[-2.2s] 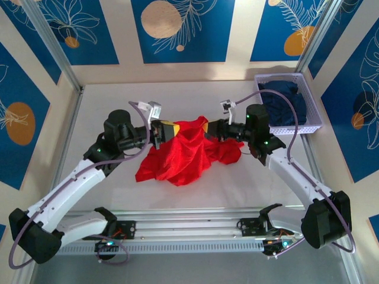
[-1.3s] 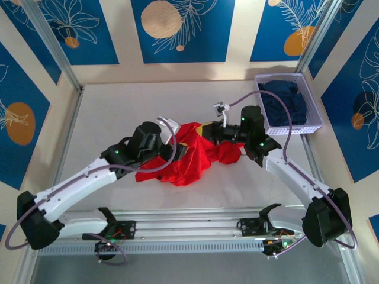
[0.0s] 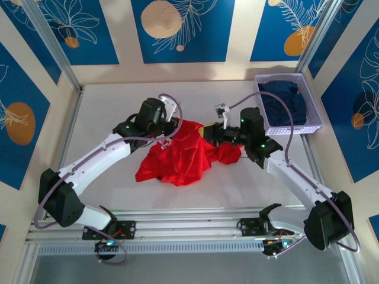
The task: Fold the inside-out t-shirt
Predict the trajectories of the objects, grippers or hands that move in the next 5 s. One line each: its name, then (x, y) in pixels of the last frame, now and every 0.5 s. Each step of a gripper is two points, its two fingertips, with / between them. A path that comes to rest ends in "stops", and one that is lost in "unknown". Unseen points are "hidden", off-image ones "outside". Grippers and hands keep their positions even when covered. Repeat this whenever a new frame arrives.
robot's left gripper: (176, 121)/(176, 121) (166, 127)/(166, 127) (169, 131)/(169, 131) stops
robot's right gripper: (199, 129)/(199, 129) (203, 127)/(203, 127) (195, 134)/(198, 131) (189, 140)/(194, 133) (171, 147)/(178, 138) (171, 144)/(177, 137) (179, 137)/(179, 137) (174, 147)/(184, 135) (170, 141)/(179, 133) (184, 131)/(184, 131) (190, 129)/(190, 129)

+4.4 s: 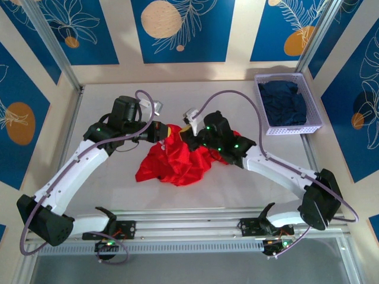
robot's left gripper: (169, 131)/(169, 131) (168, 129)/(168, 129) (168, 135)/(173, 137) (168, 137)/(172, 138) (165, 133)/(165, 133) (154, 141)/(155, 141) (153, 142)/(153, 142) (164, 151)/(164, 151) (175, 160)/(175, 160) (176, 161)/(176, 161) (166, 149)/(170, 151)
robot's right gripper: (180, 131)/(180, 131) (190, 129)/(190, 129) (188, 127)/(188, 127) (189, 127)/(189, 126) (193, 130)/(193, 130) (198, 127)/(198, 127) (196, 132)/(196, 132) (200, 127)/(200, 127) (203, 128)/(204, 128) stops

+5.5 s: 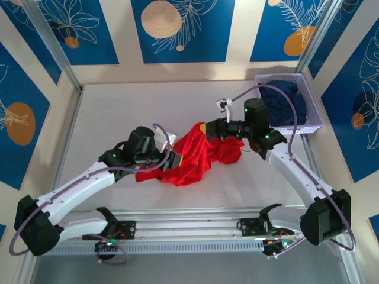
robot's left gripper: (175, 152)/(181, 158) (183, 152)/(184, 153) (171, 145)/(171, 145) (178, 159)/(180, 161) (184, 158)/(189, 164) (189, 143)/(197, 148) (190, 144)/(196, 148) (195, 153)/(197, 154) (192, 155)/(192, 155) (189, 163)/(189, 163) (188, 163)/(188, 163)
robot's right gripper: (201, 126)/(201, 126) (199, 127)/(199, 127) (205, 123)/(205, 123) (204, 123)/(204, 123) (203, 123)/(204, 123) (202, 123)/(202, 123) (202, 123)/(202, 123) (202, 123)/(202, 123) (203, 121)/(203, 121) (206, 119)/(206, 119) (202, 119)/(203, 119)

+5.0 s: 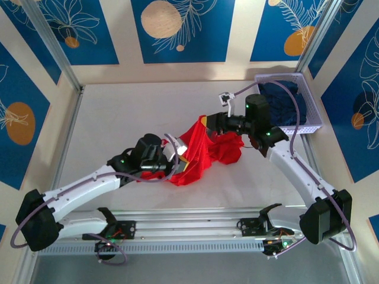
red t-shirt: (190, 153) (190, 153) (190, 153) (190, 153) (187, 154) (185, 155) (181, 154) (175, 146) (165, 130) (170, 132) (175, 134)
robot's left gripper: (188, 164)/(188, 164) (182, 158)/(186, 163) (181, 154)/(191, 164) (189, 154)/(192, 157) (173, 147)/(173, 147) (153, 139)/(153, 139) (140, 125)/(140, 125) (134, 121)/(134, 121) (107, 97)/(107, 97) (91, 57)/(91, 57) (102, 65)/(102, 65)
robot's right gripper: (202, 119)/(203, 119) (202, 119)/(202, 119) (202, 119)/(202, 119) (202, 119)/(202, 119) (196, 113)/(198, 113) (195, 123)/(203, 122) (201, 140)/(212, 139) (215, 146)/(226, 146) (242, 118)/(242, 118) (246, 88)/(246, 88) (234, 99)/(234, 99)

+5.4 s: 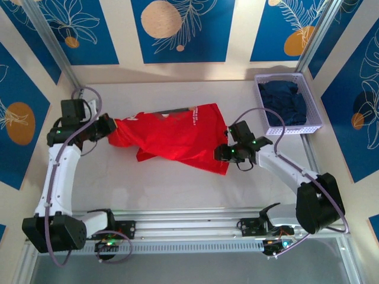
robot's right gripper: (217, 155)/(225, 156) (217, 147)/(225, 148) (217, 140)/(222, 141) (219, 139)/(224, 139) (218, 139)/(220, 139) (229, 130)/(229, 130) (227, 133)/(228, 133) (221, 134)/(225, 135) (225, 142)/(231, 144) (224, 143)/(227, 144) (226, 144)/(227, 144)

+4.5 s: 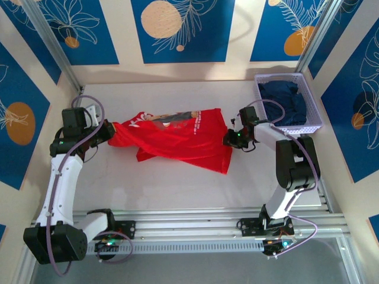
red t-shirt: (179, 138) (179, 138) (176, 134) (172, 127) (169, 119) (160, 94) (156, 79) (156, 73) (154, 70) (159, 113) (173, 127)
robot's left gripper: (112, 128)/(112, 128) (112, 128)/(112, 128) (115, 126)/(115, 126) (104, 110)/(104, 110) (103, 87)/(103, 87) (72, 38)/(72, 38) (49, 37)/(49, 37) (88, 43)/(88, 43) (55, 36)/(55, 36) (36, 20)/(36, 20) (117, 50)/(119, 50)
robot's right gripper: (224, 143)/(227, 144) (226, 144)/(227, 144) (224, 120)/(225, 120) (233, 99)/(233, 99) (232, 82)/(232, 82) (261, 49)/(261, 49) (278, 54)/(278, 54) (249, 51)/(249, 51) (266, 49)/(266, 49) (286, 46)/(286, 46) (238, 52)/(238, 52)

